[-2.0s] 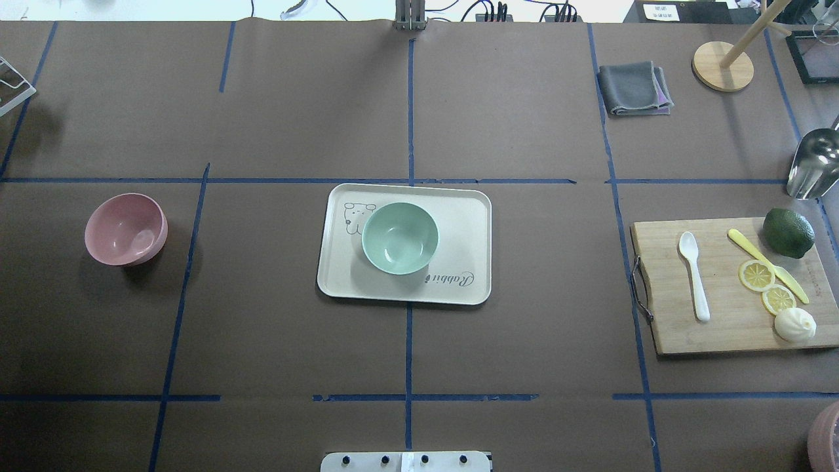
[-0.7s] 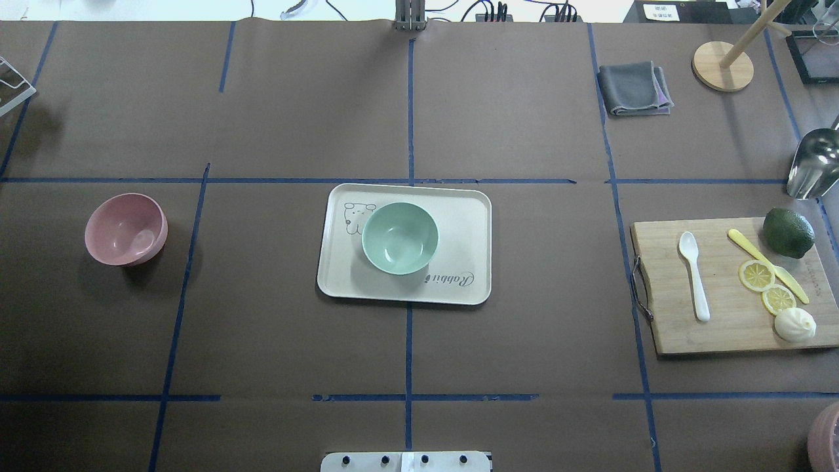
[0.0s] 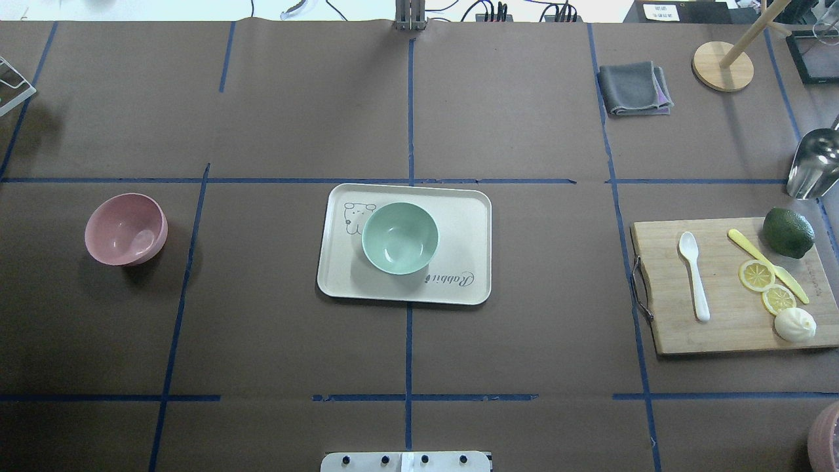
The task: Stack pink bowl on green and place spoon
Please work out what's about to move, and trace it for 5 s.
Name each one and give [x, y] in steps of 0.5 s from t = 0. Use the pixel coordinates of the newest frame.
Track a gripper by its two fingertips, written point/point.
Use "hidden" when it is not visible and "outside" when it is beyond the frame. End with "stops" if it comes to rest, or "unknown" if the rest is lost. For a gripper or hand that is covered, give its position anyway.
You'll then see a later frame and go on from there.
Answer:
pink bowl: [126, 229] [126, 229] [126, 229] [126, 229] [126, 229] [126, 229] [126, 229] [126, 229] [125, 225] [107, 196] [125, 153]
robot's left gripper: outside outside outside outside outside outside/[47, 196] [60, 218]/[106, 211] [78, 227]/[118, 221] [95, 235]/[107, 233] [77, 216]/[79, 215] [88, 177]/[90, 176]

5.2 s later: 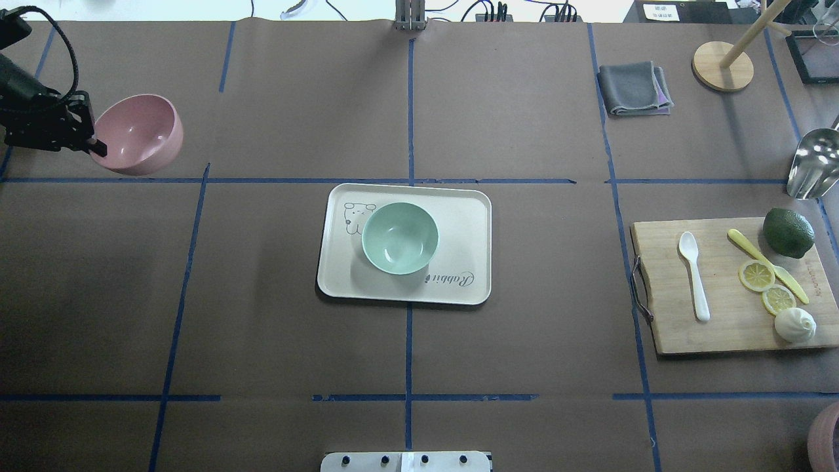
pink bowl: [136, 134] [241, 156] [313, 179] [362, 202] [396, 219] [400, 227] stops
robot's left gripper: [104, 157]/[106, 156] [211, 174]/[213, 173] [305, 217]/[307, 216] [346, 225]/[349, 223] [359, 241]/[361, 240] [362, 242]/[367, 239] [345, 242]/[380, 224] [284, 210]/[333, 186] [204, 189]/[262, 170] [183, 186]/[241, 169] [182, 186]/[241, 169]
robot's right gripper: outside [784, 182]/[835, 194] [767, 189]/[819, 200] [764, 190]/[815, 202] [763, 190]/[815, 202] [763, 190]/[815, 202] [763, 190]/[814, 202] [733, 210]/[785, 219] [682, 253]/[734, 258] [670, 272]/[721, 274] [668, 275]/[717, 273]

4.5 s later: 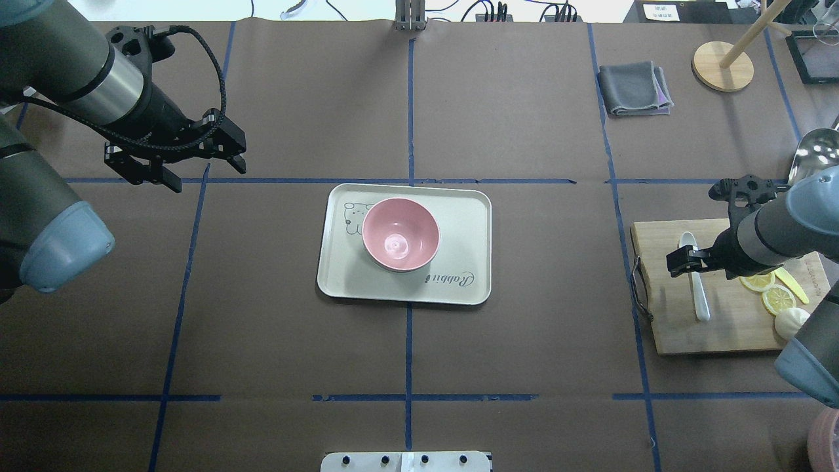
white spoon: [695, 274] [695, 274] [695, 274] [695, 274] [695, 274] [695, 274] [695, 274] [697, 274] [702, 263] [700, 250] [659, 237]
robot's left gripper: [183, 186]/[241, 169] [182, 186]/[241, 169] [182, 185]/[241, 168] [181, 184]/[240, 167] [182, 183]/[241, 165] [181, 182]/[240, 164] [178, 179]/[238, 162] [175, 176]/[235, 158] [173, 173]/[233, 155] [164, 176]/[224, 159] [84, 189]/[143, 189]
robot's right gripper: [670, 272]/[721, 274] [668, 275]/[718, 273] [666, 275]/[712, 274] [683, 278]/[699, 278] [684, 278]/[700, 278] [684, 278]/[700, 278] [684, 279]/[701, 279] [685, 279]/[700, 279] [689, 277]/[697, 277] [690, 253]/[698, 254] [615, 229]/[624, 229]

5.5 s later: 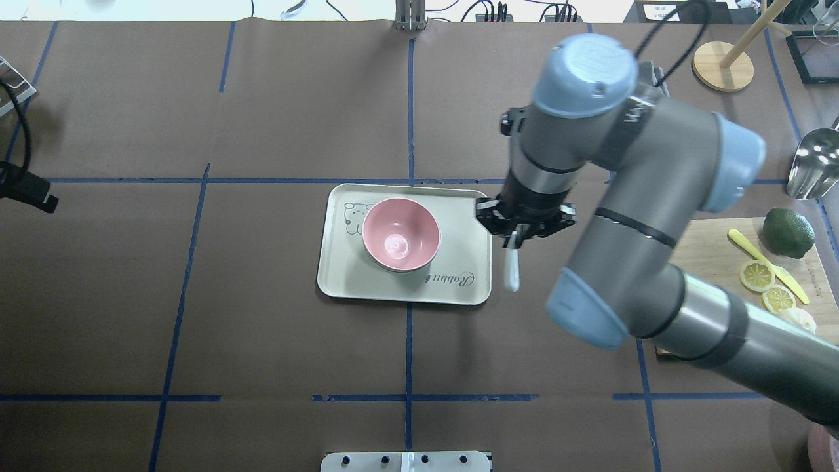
white spoon: [513, 243] [435, 252] [399, 244] [400, 244] [403, 248] [406, 250] stops
robot's left gripper: outside/[50, 206] outside/[11, 221] outside/[6, 224] outside/[6, 225] outside/[6, 225] outside/[6, 225] outside/[3, 226] outside outside outside outside
robot's right gripper: [503, 243]/[513, 243] [417, 253]/[427, 254] [396, 251]/[403, 252] [401, 253]/[401, 253] [398, 252]/[404, 252] [376, 241]/[422, 248] [390, 211]/[447, 221] [501, 184]/[560, 188] [644, 182]/[701, 175] [816, 195]/outside outside

